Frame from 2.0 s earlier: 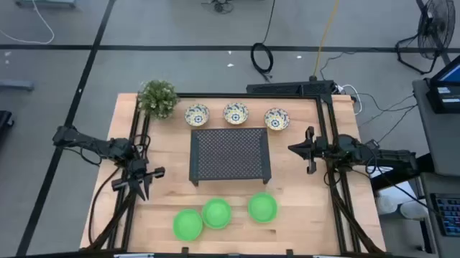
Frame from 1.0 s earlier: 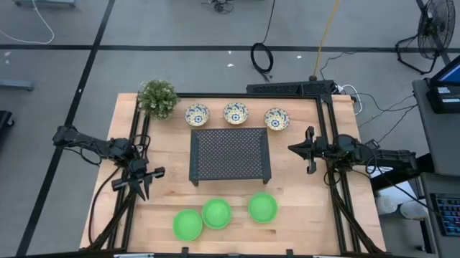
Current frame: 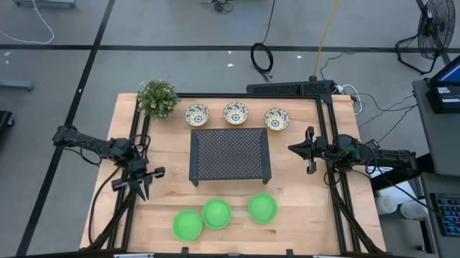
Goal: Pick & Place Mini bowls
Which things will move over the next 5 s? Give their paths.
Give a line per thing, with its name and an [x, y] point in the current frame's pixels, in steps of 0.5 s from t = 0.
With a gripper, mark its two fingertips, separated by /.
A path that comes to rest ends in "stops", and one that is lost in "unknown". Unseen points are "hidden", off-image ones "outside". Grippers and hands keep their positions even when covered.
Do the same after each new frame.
robot's right gripper: [288, 149]/[288, 149] [288, 149]/[288, 149] [288, 149]/[288, 149] [288, 149]/[288, 149] [288, 149]/[288, 149] [288, 149]/[288, 149] [288, 149]/[288, 149] [288, 149]/[288, 149] [288, 149]/[288, 149] [293, 142]/[293, 142] [293, 141]/[293, 141]

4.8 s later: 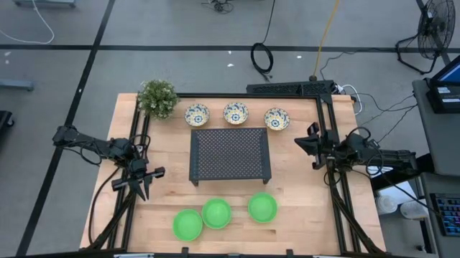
patterned mini bowl with yellow outside: [277, 119] [277, 119] [277, 119] [277, 119] [277, 119] [277, 117] [278, 114] [279, 112] [272, 120] [259, 138] [259, 153]
robot's right gripper: [293, 142]/[293, 142] [296, 120]/[298, 118] [285, 108]/[294, 104] [286, 114]/[294, 111] [285, 118]/[292, 115] [285, 121]/[291, 119] [285, 118]/[286, 117] [286, 105]/[286, 105] [274, 110]/[274, 110] [261, 126]/[261, 126] [259, 142]/[259, 142]

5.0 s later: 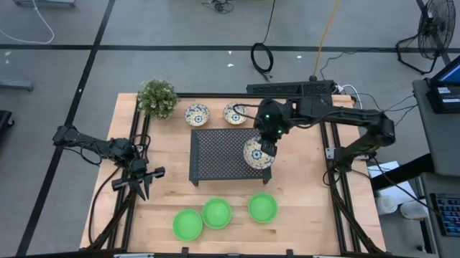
robot's right gripper: [259, 142]/[259, 142] [257, 139]/[257, 139] [254, 140]/[255, 138] [253, 128]/[255, 122] [252, 84]/[256, 80] [244, 79]/[249, 74] [244, 98]/[248, 92] [243, 108]/[247, 102] [244, 113]/[247, 107] [242, 109]/[244, 106] [242, 107]/[243, 107]

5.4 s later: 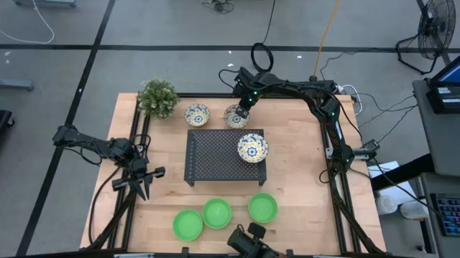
patterned mini bowl with yellow outside: [236, 116] [244, 121] [260, 125] [279, 134] [286, 144] [285, 145] [274, 120] [261, 98] [246, 112] [226, 122] [231, 125]
robot's right gripper: [246, 109]/[246, 109] [253, 112]/[253, 112] [272, 116]/[272, 116] [294, 131]/[294, 131] [296, 141]/[296, 141] [294, 140]/[294, 140] [287, 114]/[287, 114] [272, 92]/[272, 92] [255, 106]/[255, 106] [233, 106]/[233, 106] [237, 109]/[237, 109]

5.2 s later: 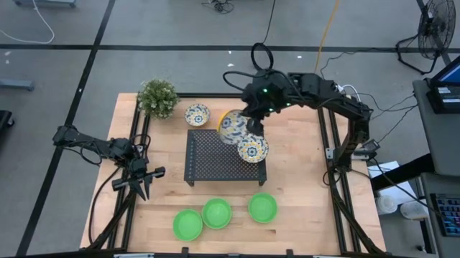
patterned mini bowl with yellow outside: [234, 127] [248, 137] [254, 147] stops
robot's right gripper: [242, 114]/[242, 114] [255, 124]/[255, 124] [258, 132]/[258, 132] [260, 137]/[260, 137] [261, 138]/[261, 138] [259, 135]/[259, 135] [257, 133]/[257, 133] [257, 134]/[257, 134] [258, 137]/[258, 137] [256, 138]/[256, 136] [257, 130]/[258, 125]

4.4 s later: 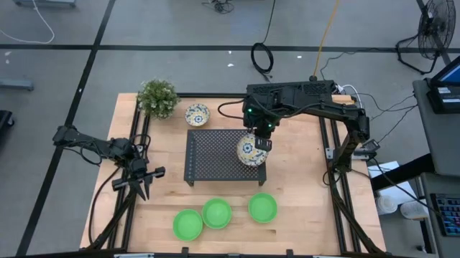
robot's left gripper: [148, 200]/[146, 201] [148, 200]/[146, 201] [148, 200]/[146, 201] [148, 200]/[146, 201] [148, 200]/[146, 201] [148, 200]/[146, 201] [148, 200]/[146, 201] [148, 200]/[146, 201] [147, 201]/[144, 202] [160, 189]/[158, 191] [176, 172]/[175, 174]
robot's right gripper: [256, 138]/[256, 137] [259, 130]/[259, 125] [253, 145]/[253, 139] [253, 167]/[252, 161] [250, 160]/[249, 155] [251, 141]/[251, 141] [266, 117]/[266, 117] [271, 116]/[271, 116] stops

